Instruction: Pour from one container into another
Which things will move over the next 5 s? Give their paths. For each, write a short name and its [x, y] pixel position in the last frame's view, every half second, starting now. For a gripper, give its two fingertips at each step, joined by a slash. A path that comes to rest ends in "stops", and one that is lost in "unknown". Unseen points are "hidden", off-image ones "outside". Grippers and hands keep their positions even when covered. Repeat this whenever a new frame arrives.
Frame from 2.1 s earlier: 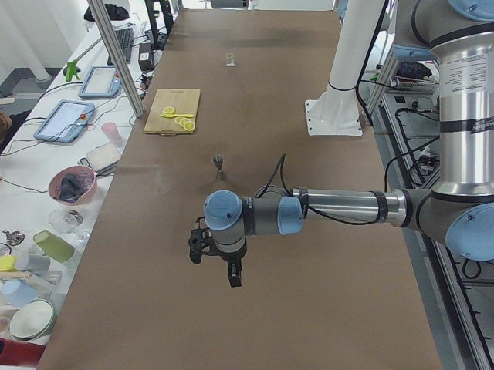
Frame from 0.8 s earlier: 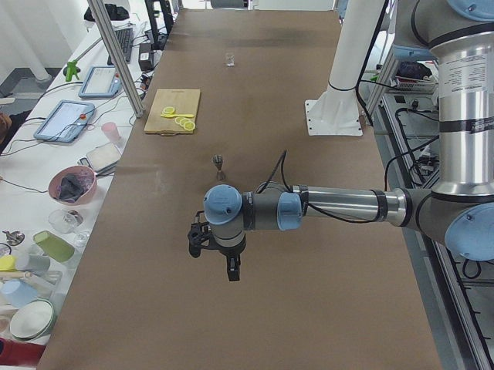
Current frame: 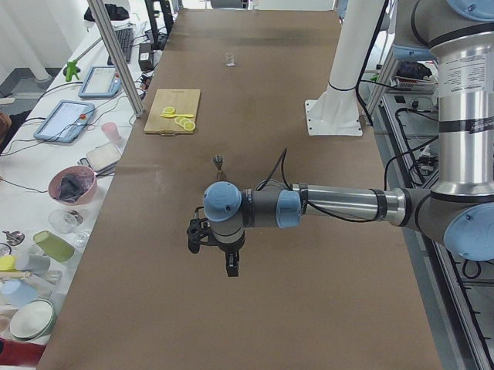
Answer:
robot's left gripper: [235, 270]/[235, 242] [232, 252]/[232, 225] [238, 222]/[234, 197] [248, 192]/[241, 171] [256, 166]/[248, 149] [258, 158]/[250, 141] [256, 159]/[249, 142] [251, 158]/[244, 142] [247, 156]/[241, 139] [247, 157]/[242, 142] [240, 161]/[236, 146]
robot's right gripper: [246, 11]/[244, 5] [246, 13]/[244, 8] [246, 16]/[242, 12] [247, 20]/[241, 17] [251, 29]/[245, 25] [252, 34]/[246, 31] [248, 40]/[241, 36] [245, 45]/[236, 41] [245, 50]/[235, 45] [240, 54]/[230, 49] [239, 54]/[229, 50]

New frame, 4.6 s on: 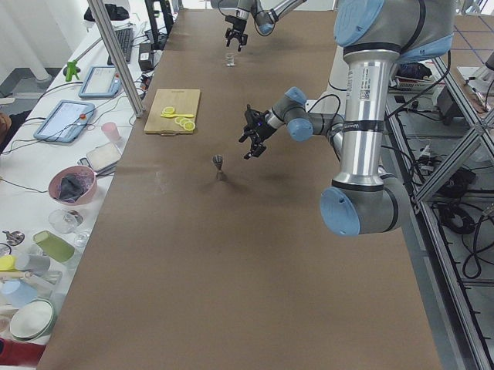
robot's left gripper: [246, 158]/[241, 143] [238, 162]/[234, 147] [235, 167]/[230, 153] [230, 171]/[225, 157] [227, 172]/[223, 160] [224, 175]/[220, 163] [223, 177]/[219, 165] [220, 175]/[216, 163] [219, 175]/[215, 162] [218, 177]/[214, 166] [217, 176]/[214, 168]

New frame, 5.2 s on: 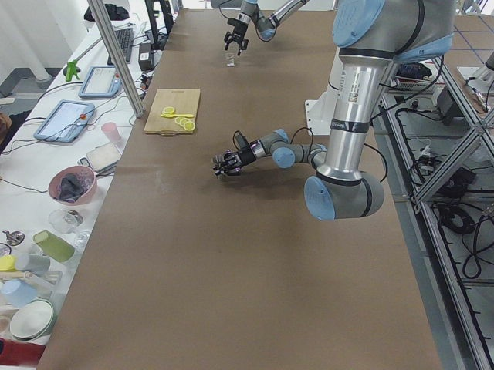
steel jigger: [218, 167] [210, 158] [205, 144] [206, 123] [208, 111] [213, 103] [219, 98] [223, 98] [227, 99] [231, 99] [235, 99]
small clear glass beaker: [230, 59] [230, 59] [230, 59] [230, 59] [230, 59] [230, 59] [229, 58] [228, 54] [226, 51] stops
robot's left gripper: [215, 174]/[214, 170] [204, 163]/[203, 160] [200, 153]/[200, 150] [200, 125]/[201, 123] [203, 117]/[204, 115] [210, 107]/[212, 105] [215, 99]/[217, 97] [219, 96]/[222, 94] [222, 98]/[225, 96] [228, 102]/[231, 100] [232, 102]/[236, 100]
robot's right gripper: [239, 59]/[228, 54] [240, 61]/[228, 56] [239, 63]/[228, 58] [238, 65]/[227, 60] [236, 67]/[225, 61] [236, 66]/[226, 61] [234, 66]/[227, 62] [233, 65]/[227, 62] [229, 58]/[222, 55] [228, 54]/[221, 52] [226, 53]/[219, 50]

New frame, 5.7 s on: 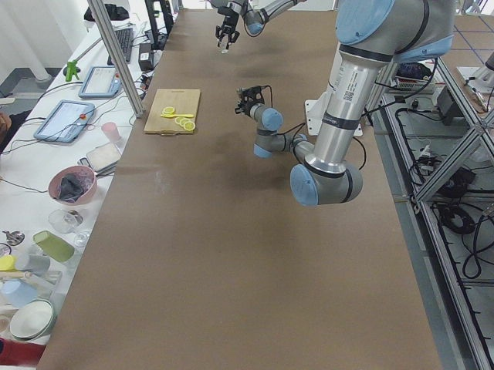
small clear glass beaker: [224, 46] [223, 44] [225, 42] [227, 40] [230, 39] [233, 40] [235, 44] [237, 48] [234, 53] [231, 58] [231, 61]
robot's right gripper: [228, 52]/[220, 50] [227, 49]/[220, 47] [229, 48]/[221, 46] [232, 45]/[224, 44] [233, 44]/[225, 42] [238, 45]/[229, 44] [245, 50]/[236, 48] [244, 54]/[235, 54] [239, 59]/[229, 59] [237, 63]/[228, 63] [238, 66]/[229, 66]

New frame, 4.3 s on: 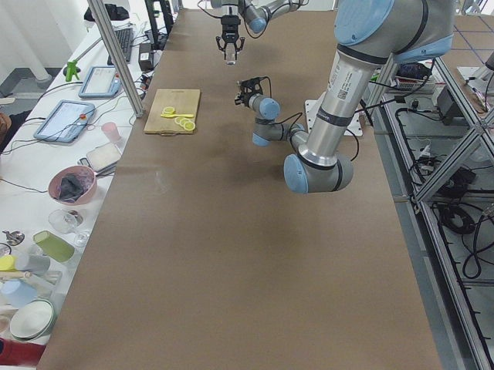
small clear glass beaker: [231, 57] [231, 60] [231, 63] [232, 65] [236, 67] [240, 68] stops
robot's right gripper: [237, 62]/[227, 62] [238, 65]/[229, 66] [238, 67]/[228, 67] [238, 71]/[228, 71] [240, 75]/[230, 74] [247, 74]/[237, 74] stops

